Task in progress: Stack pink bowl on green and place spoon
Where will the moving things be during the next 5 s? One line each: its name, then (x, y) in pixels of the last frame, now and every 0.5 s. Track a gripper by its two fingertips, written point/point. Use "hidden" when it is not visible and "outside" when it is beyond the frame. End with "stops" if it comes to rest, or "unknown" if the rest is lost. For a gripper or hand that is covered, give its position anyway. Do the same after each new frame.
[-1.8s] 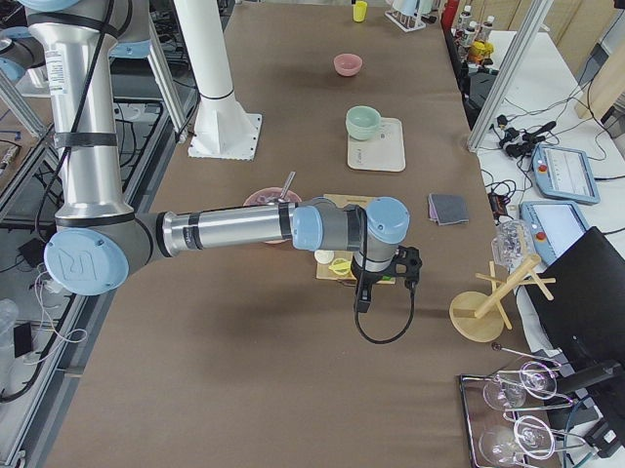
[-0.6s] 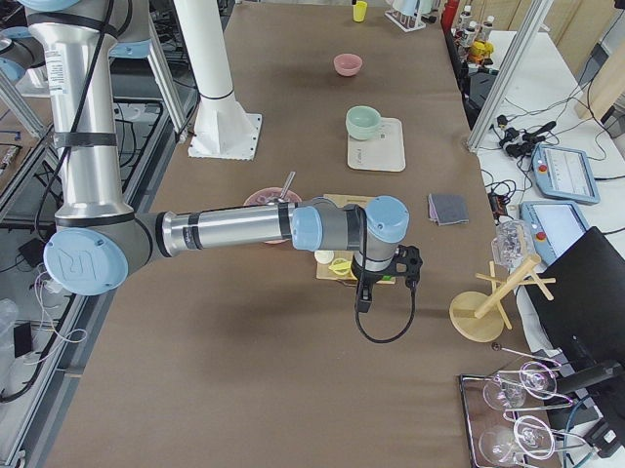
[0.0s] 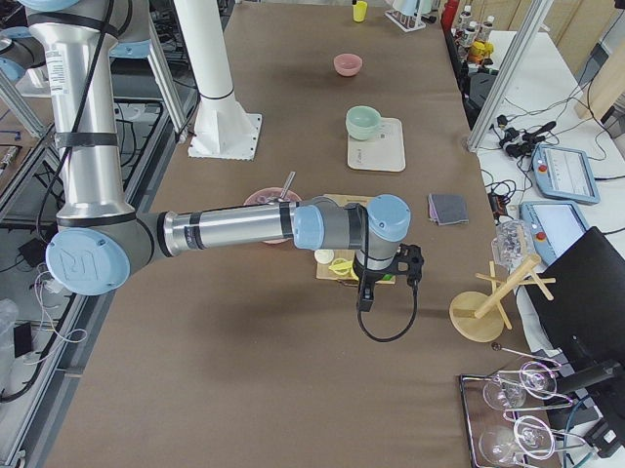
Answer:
robot's left gripper: outside/(351, 6) outside/(351, 6) outside/(351, 6) outside/(351, 6) outside/(351, 6) outside/(352, 6) outside/(352, 6) outside/(358, 5) (365, 5)/(362, 12) (366, 21)/(363, 28) (358, 44)/(356, 51)

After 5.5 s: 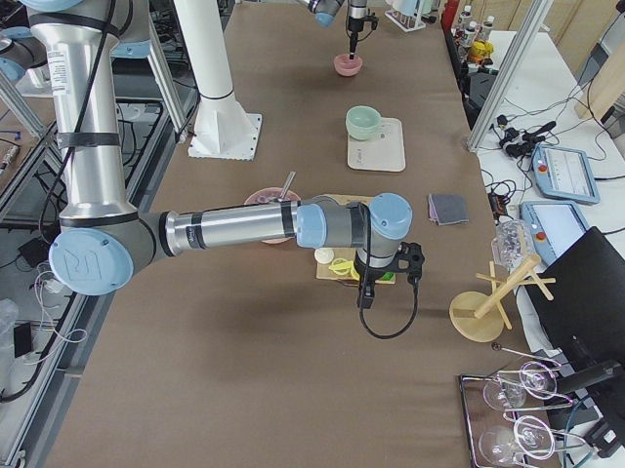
small pink bowl: (348, 64) (349, 62) (350, 60) (356, 61) (365, 62) (374, 64) (380, 67) (382, 72) stops
robot's left gripper: (350, 55)/(349, 61) (348, 59)/(348, 60) (347, 58)/(347, 58) (354, 53)/(354, 53) (365, 55)/(365, 55) (370, 58)/(371, 58) (372, 64)/(372, 65) (373, 68)/(374, 68) stops
robot's right gripper: (363, 270)/(362, 302) (363, 270)/(362, 302) (364, 269)/(363, 301) (366, 260)/(366, 293) (370, 267)/(373, 299) (370, 257)/(374, 288) (377, 218)/(379, 244) (365, 203)/(369, 225) (364, 209)/(370, 230) (366, 213)/(371, 231) (368, 215)/(372, 231)

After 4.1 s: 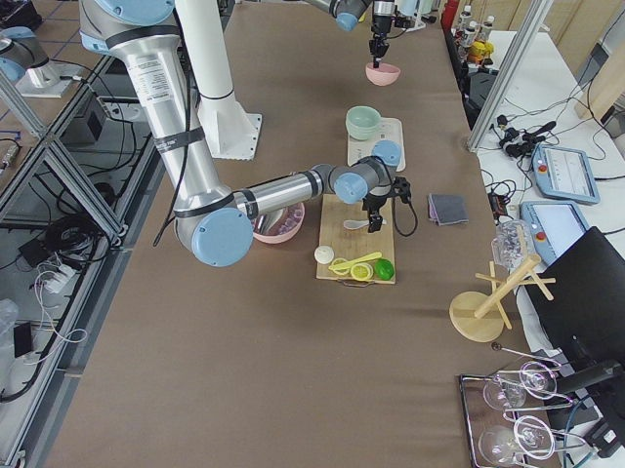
small pink bowl: (383, 74) (382, 75) (381, 76) (380, 79) (376, 88) (372, 96) (368, 101) (364, 106) (365, 109) stops
white spoon: (361, 223) (361, 223) (361, 223) (362, 222) (367, 215) (371, 209) (373, 205) (376, 201) (376, 198) (377, 196) (378, 191)
robot's left gripper: (373, 70)/(373, 70) (373, 71)/(373, 71) (372, 71)/(373, 72) (372, 74)/(372, 74) (371, 76)/(371, 76) (364, 91)/(364, 91) (357, 100)/(358, 101) (356, 102)/(356, 103) (359, 104)/(359, 104) stops
robot's right gripper: (365, 211)/(371, 231) (366, 213)/(372, 231) (368, 217)/(372, 230) (370, 223)/(371, 227) (375, 217)/(376, 221) (380, 208)/(381, 212) (384, 201)/(385, 204) (385, 199)/(385, 203) stops

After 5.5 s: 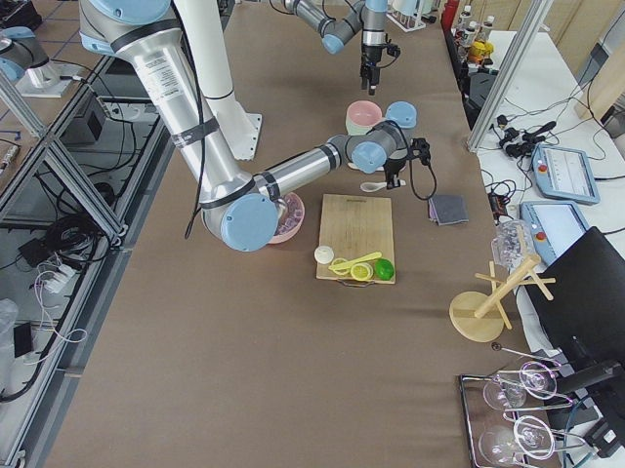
white spoon: (379, 185) (373, 156) (368, 126) (366, 114) (368, 118) stops
robot's left gripper: (363, 91)/(370, 96) (373, 58)/(380, 60) (378, 36)/(382, 39) (374, 36)/(378, 39) (374, 36)/(377, 40) (374, 37)/(377, 40) (380, 30)/(382, 35) (377, 10)/(376, 18) outside/(364, 8) outside/(358, 7) outside/(353, 7)
robot's right gripper: (388, 183)/(389, 187) (384, 137)/(384, 141) (373, 111)/(372, 115) (377, 110)/(376, 114) (378, 109)/(378, 113) (378, 101)/(376, 117) (382, 103)/(380, 124) (389, 157)/(394, 177) (384, 228)/(391, 254) (379, 300)/(379, 336) (369, 323)/(370, 359)

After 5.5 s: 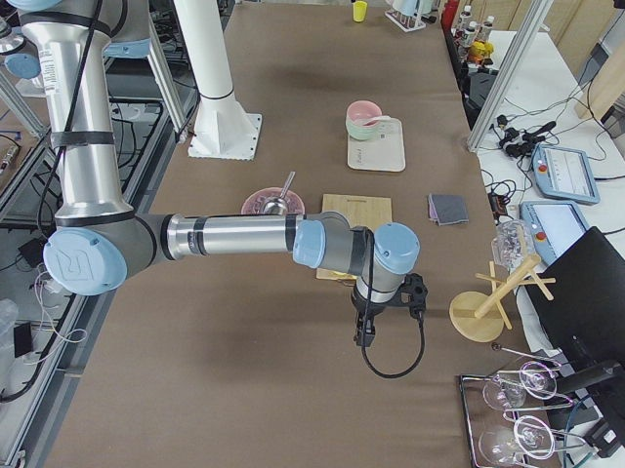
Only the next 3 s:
robot's right gripper: (358, 303)/(359, 339) (347, 291)/(347, 326) (349, 290)/(349, 325) (352, 287)/(353, 323) (357, 285)/(359, 321) stops

